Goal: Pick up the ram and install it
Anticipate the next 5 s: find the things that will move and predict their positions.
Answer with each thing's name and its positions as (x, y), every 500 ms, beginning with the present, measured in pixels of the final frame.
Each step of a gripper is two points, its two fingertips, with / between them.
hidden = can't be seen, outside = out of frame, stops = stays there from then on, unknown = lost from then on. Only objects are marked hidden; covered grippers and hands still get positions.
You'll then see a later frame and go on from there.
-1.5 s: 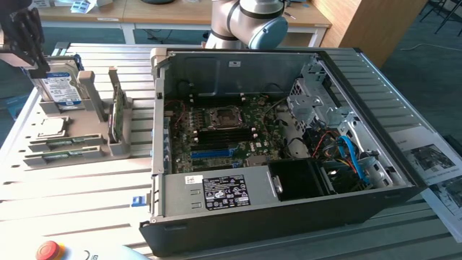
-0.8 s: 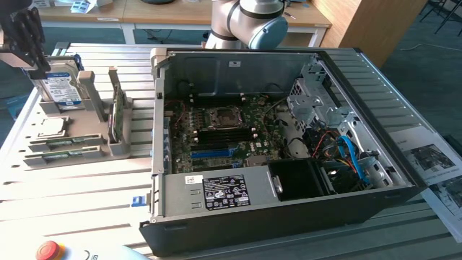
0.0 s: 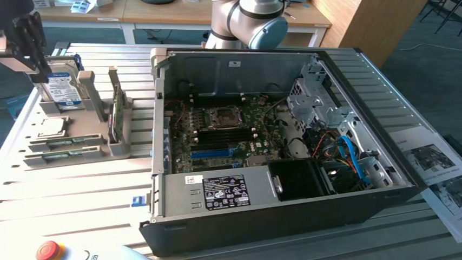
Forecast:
gripper: (46, 75)/(43, 82) (47, 79)/(45, 86) (47, 79)/(45, 86) (47, 81)/(44, 88) (45, 85)/(42, 92) (43, 89)/(40, 96) (42, 92)/(39, 100) (42, 92)/(39, 100) (44, 95)/(41, 103) (46, 99)/(43, 106) (48, 102)/(45, 110)

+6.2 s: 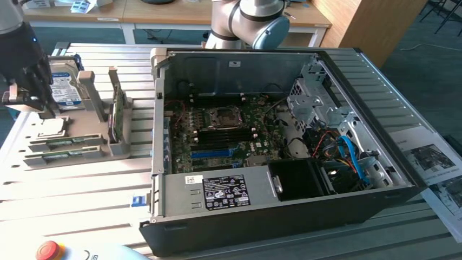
gripper: (53, 110)/(50, 118) (54, 113)/(52, 121) (54, 113)/(52, 121) (53, 115)/(51, 123) (52, 120)/(50, 127) (54, 122)/(51, 130) (55, 125)/(53, 133) (57, 128)/(55, 136) (58, 131)/(56, 139) stops

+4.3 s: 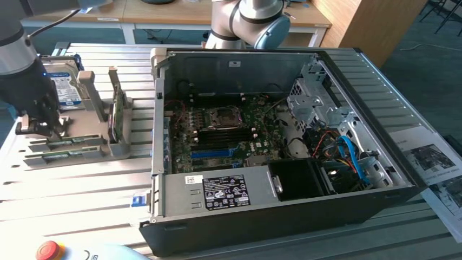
gripper: (59, 132)/(57, 140) (59, 133)/(57, 141) (60, 134)/(57, 141) (59, 136)/(57, 144) (59, 136)/(56, 144) (60, 138)/(58, 146) (62, 141)/(60, 149) stops

